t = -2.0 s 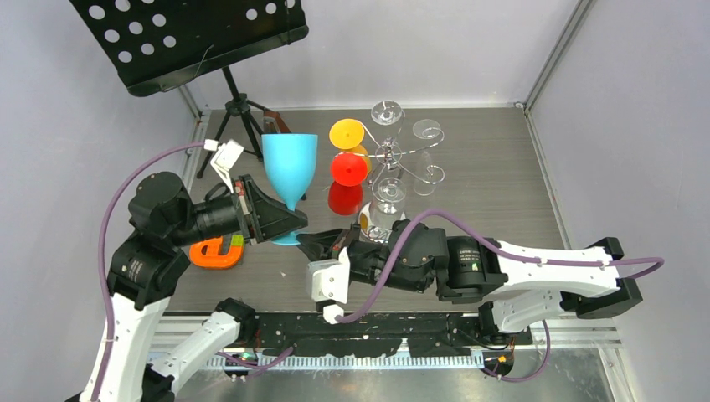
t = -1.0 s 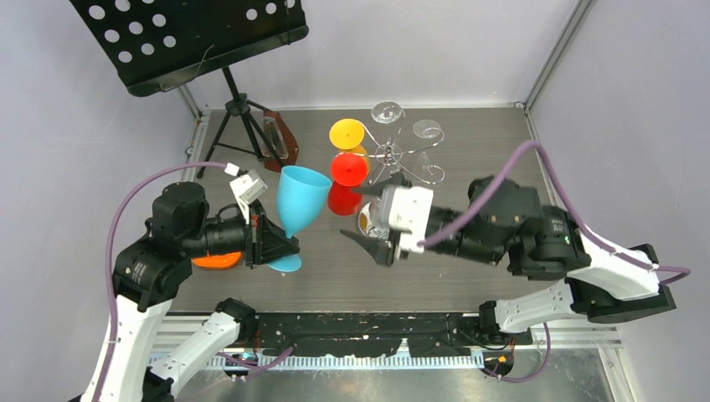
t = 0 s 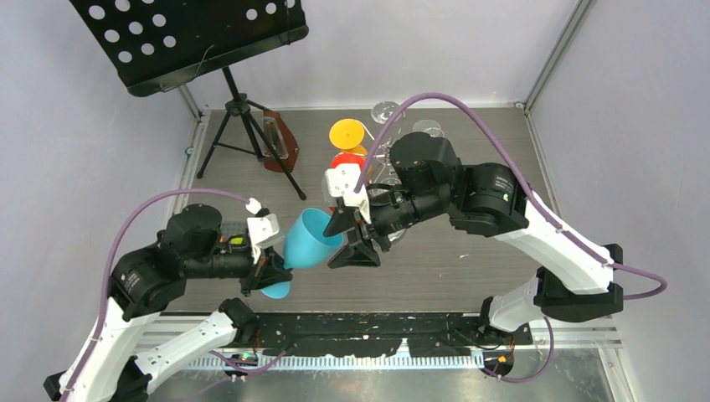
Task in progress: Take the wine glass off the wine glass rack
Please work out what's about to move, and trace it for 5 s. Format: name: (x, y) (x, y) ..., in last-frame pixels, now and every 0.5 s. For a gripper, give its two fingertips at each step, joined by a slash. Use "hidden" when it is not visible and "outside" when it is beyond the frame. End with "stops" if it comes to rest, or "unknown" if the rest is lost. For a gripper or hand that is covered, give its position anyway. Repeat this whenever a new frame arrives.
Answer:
blue wine glass: (305, 247) (301, 250) (301, 254) (334, 263) (404, 270) (458, 233) (485, 205) (501, 165) (501, 146) (497, 143) (493, 143)
robot's left gripper: (293, 275)/(293, 275) (291, 278)/(291, 279) (287, 267)/(294, 291) (285, 256)/(297, 293) (284, 250)/(299, 286) (287, 248)/(303, 282) stops
robot's right gripper: (330, 264)/(324, 235) (320, 266)/(317, 253) (317, 265)/(317, 264) (347, 273)/(347, 272) (411, 281)/(411, 281) (450, 237)/(451, 237) (473, 203)/(474, 203) (492, 154)/(493, 154) (492, 136)/(493, 136) (486, 135)/(487, 135) (480, 131)/(493, 134)

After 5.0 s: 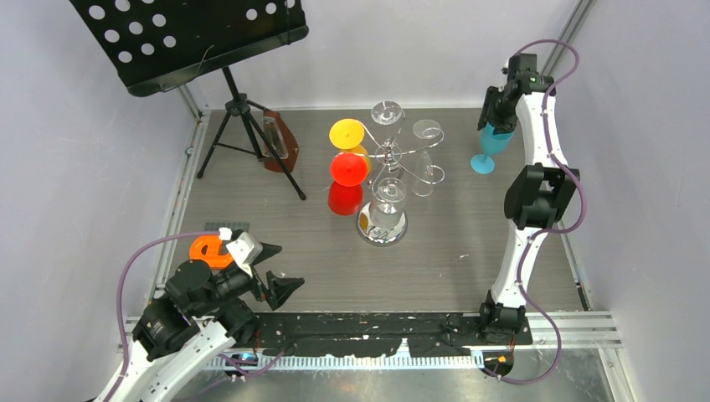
clear champagne flute: (424, 165) (424, 165) (424, 165) (424, 165) (424, 165) (425, 169) (426, 167) (425, 161) (435, 157) stops
robot's right gripper: (480, 129)/(494, 133) (485, 101)/(502, 107) (467, 97)/(485, 102) (432, 107)/(446, 111) (425, 114)/(437, 118) (421, 120)/(428, 123) (424, 115)/(431, 118) (424, 121)/(430, 123) (426, 125)/(427, 125) (428, 125)/(428, 125) (441, 118)/(442, 118)

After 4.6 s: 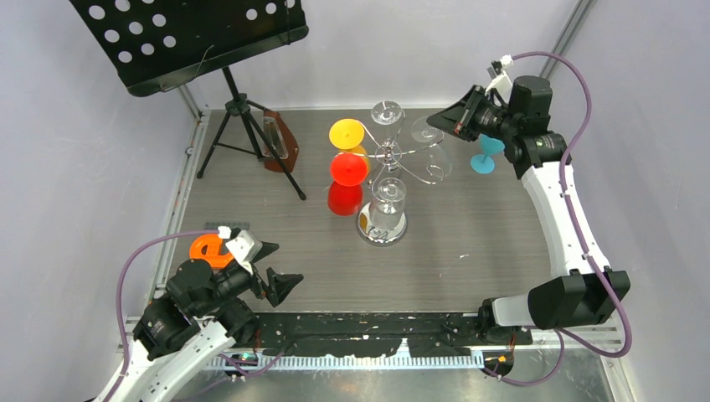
clear champagne flute: (435, 153) (438, 156) (437, 157) (426, 158) (427, 152) (441, 139) (452, 149) (457, 175) (452, 206) (425, 246) (388, 268)
robot's left gripper: (280, 248)/(303, 274) (280, 248)/(303, 274) (280, 248)/(303, 274) (280, 248)/(303, 274) (280, 248)/(303, 274) (280, 248)/(303, 274) (280, 248)/(304, 273) (285, 247)/(309, 272) (287, 235)/(311, 259) (284, 232)/(311, 250) (280, 238)/(308, 252)
robot's right gripper: (430, 120)/(431, 120) (444, 120)/(445, 120) (447, 122)/(447, 123) (424, 127)/(424, 128) (422, 113)/(422, 113) (436, 100)/(436, 100) (464, 109)/(465, 109) (466, 147)/(466, 147) (448, 188)/(448, 188) (415, 235)/(415, 235) (374, 271)/(374, 270)

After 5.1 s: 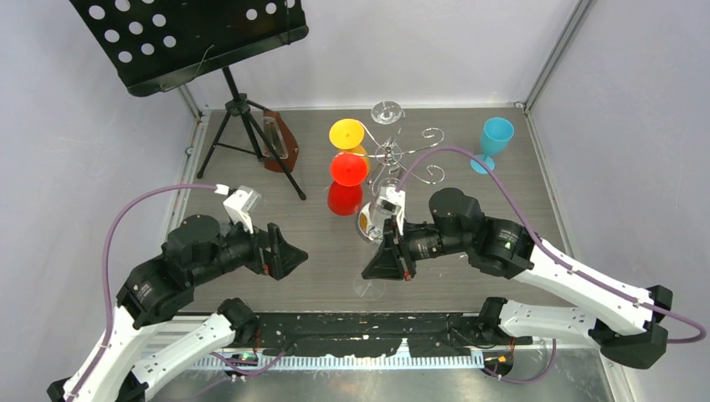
clear champagne flute: (377, 272) (343, 251) (320, 228) (298, 224) (299, 215) (302, 212) (302, 215) (305, 230) (305, 251) (301, 266) (300, 270)
robot's left gripper: (281, 241)/(307, 253) (296, 254)/(314, 258) (312, 257)/(321, 254) (318, 256)/(323, 254) (320, 257)/(322, 256) (321, 256)/(322, 256) (318, 263)/(318, 263) (309, 279)/(309, 279) (301, 297)/(301, 297) (293, 310)/(293, 311) (292, 312)/(292, 312)
robot's right gripper: (364, 273)/(364, 273) (336, 277)/(336, 277) (323, 277)/(323, 276) (304, 283)/(304, 283) (297, 273)/(297, 272) (299, 272)/(299, 271) (313, 283)/(313, 255) (321, 254)/(326, 223) (341, 241)/(342, 207) (336, 261)/(330, 230) (325, 265)/(319, 243)

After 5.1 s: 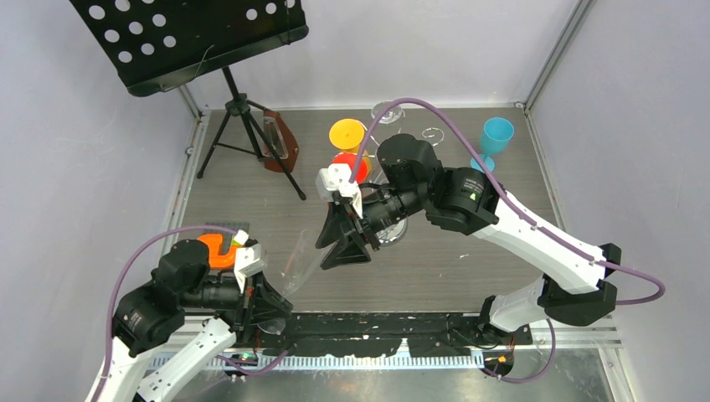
clear champagne flute: (300, 270) (317, 272) (335, 275) (352, 278) (401, 262) (444, 232) (474, 206) (499, 185) (507, 179) stops
robot's left gripper: (292, 312)/(292, 313) (292, 312)/(292, 313) (289, 295)/(293, 325) (285, 282)/(296, 314) (288, 267)/(303, 297) (291, 261)/(307, 289) (293, 259)/(310, 286) stops
robot's right gripper: (322, 266)/(316, 248) (319, 261)/(319, 260) (321, 262)/(321, 262) (364, 273)/(364, 272) (413, 264)/(413, 264) (448, 224)/(448, 224) (475, 191)/(476, 191) (504, 166)/(504, 167) (511, 159)/(511, 159) stops

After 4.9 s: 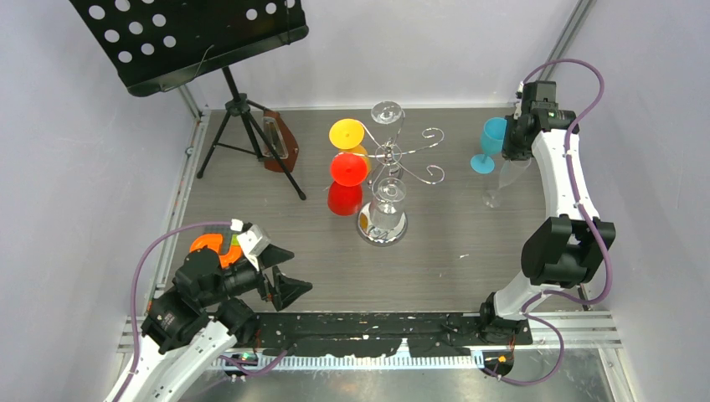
red wine glass: (346, 187) (346, 187) (346, 187) (346, 187) (346, 187) (346, 187) (345, 184) (339, 177) (338, 171) (334, 166) (338, 164)
robot's left gripper: (294, 257)/(312, 283) (294, 256)/(312, 282) (295, 253)/(315, 276) (296, 228)/(318, 245) (315, 195)/(336, 200) (331, 182)/(346, 179) (341, 177)/(346, 175) (344, 177)/(344, 177) (342, 173)/(342, 172) (335, 162)/(335, 162) (340, 156)/(340, 156)
robot's right gripper: (509, 158)/(511, 159) (503, 156)/(516, 158) (499, 134)/(517, 138) (485, 137)/(504, 141) (471, 148)/(491, 147) (465, 154)/(487, 150) stops

